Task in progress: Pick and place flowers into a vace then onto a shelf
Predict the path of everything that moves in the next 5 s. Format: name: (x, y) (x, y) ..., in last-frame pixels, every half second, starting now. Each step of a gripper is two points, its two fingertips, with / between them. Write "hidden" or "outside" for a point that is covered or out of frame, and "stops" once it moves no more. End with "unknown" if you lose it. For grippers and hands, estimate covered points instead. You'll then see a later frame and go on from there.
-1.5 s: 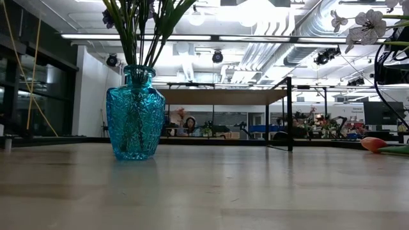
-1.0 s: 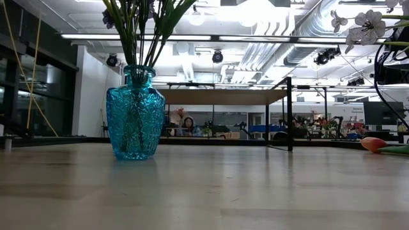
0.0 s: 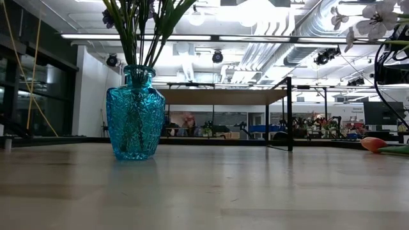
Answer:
robot's left gripper: outside outside outside outside outside outside (402, 182)/outside outside (138, 175)/(213, 176) (149, 162)/(216, 165) (162, 165)/(239, 164)

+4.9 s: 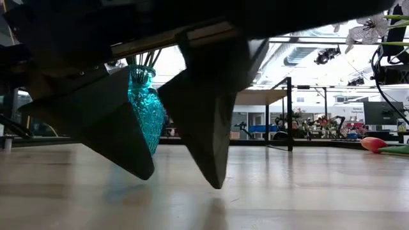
robot's left gripper: (160, 163)/(231, 164) (156, 164)/(253, 162) (179, 75)/(244, 47) (157, 76)/(224, 47) (177, 107)/(230, 98) (169, 123)/(217, 119) (172, 126)/(217, 123) (159, 138)/(203, 136) (146, 147)/(190, 147) (135, 151)/(180, 153) (110, 141)/(153, 145)

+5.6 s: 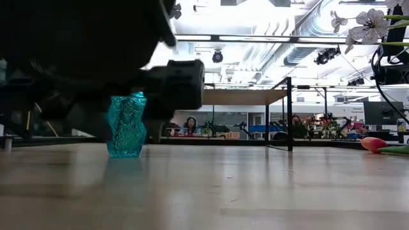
robot's left gripper: (118, 135)/(164, 135) (175, 111)/(225, 92) (179, 102)/(219, 96) (161, 114)/(202, 111) (139, 130)/(179, 130) (126, 137)/(167, 138) (118, 140)/(159, 143) (129, 126)/(176, 123) (180, 88)/(223, 72) (191, 90)/(228, 80) (182, 103)/(218, 98)

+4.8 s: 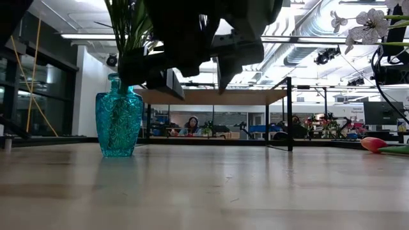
robot's left gripper: (187, 96)/(223, 89) (169, 113)/(206, 112) (156, 123)/(193, 123) (147, 129)/(184, 129) (165, 115)/(204, 111) (198, 101)/(242, 82) (203, 109)/(249, 90) (223, 113)/(242, 108) (201, 128)/(206, 129) (175, 128)/(178, 128) (148, 141)/(151, 143)

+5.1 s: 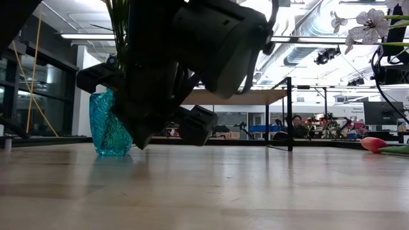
blue glass vase with flowers: (114, 116) (114, 116) (114, 116) (114, 116) (113, 117) (113, 117) (112, 117) (106, 117) (101, 117) (96, 117) (94, 117)
robot's left gripper: (146, 142)/(150, 144) (136, 148)/(138, 149) (134, 148)/(136, 150) (141, 144)/(146, 147) (174, 127)/(176, 128) (157, 138)/(161, 140) (131, 148)/(136, 150) (131, 150)/(131, 150) (114, 154)/(114, 154) (96, 155)/(103, 159) (94, 153)/(96, 154)

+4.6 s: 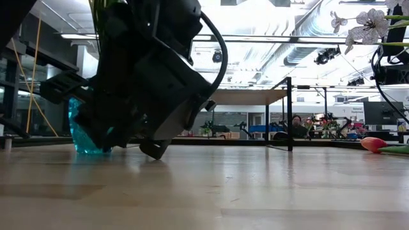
robot's left gripper: (96, 155)/(102, 159) (94, 149)/(98, 151) (70, 146)/(85, 153) (36, 147)/(59, 155) outside/(8, 155) outside outside outside outside outside outside

